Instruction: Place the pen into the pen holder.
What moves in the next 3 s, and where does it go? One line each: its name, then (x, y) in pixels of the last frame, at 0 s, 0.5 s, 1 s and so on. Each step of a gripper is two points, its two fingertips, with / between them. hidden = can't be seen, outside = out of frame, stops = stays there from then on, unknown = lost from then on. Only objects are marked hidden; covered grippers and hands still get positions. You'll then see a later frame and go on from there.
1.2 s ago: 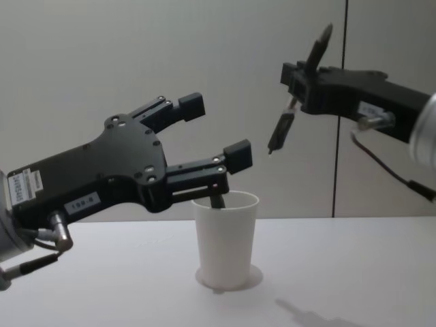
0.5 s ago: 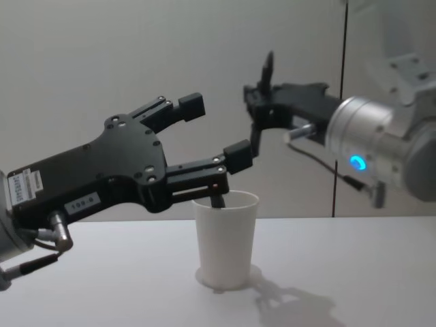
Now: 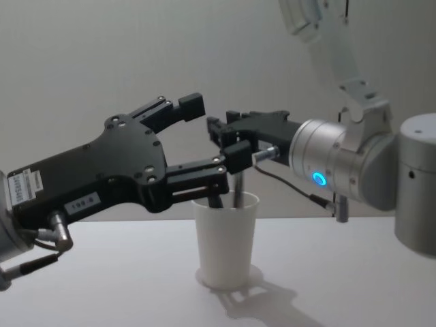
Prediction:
black and silver pen: (239, 174) (231, 206) (228, 218) stops
right gripper: (212, 126)/(232, 120) (197, 134)/(238, 122) (192, 133)/(244, 116) (207, 119)/(263, 99) (243, 93)/(304, 71) (295, 93)/(364, 69) (325, 99)/(397, 74)

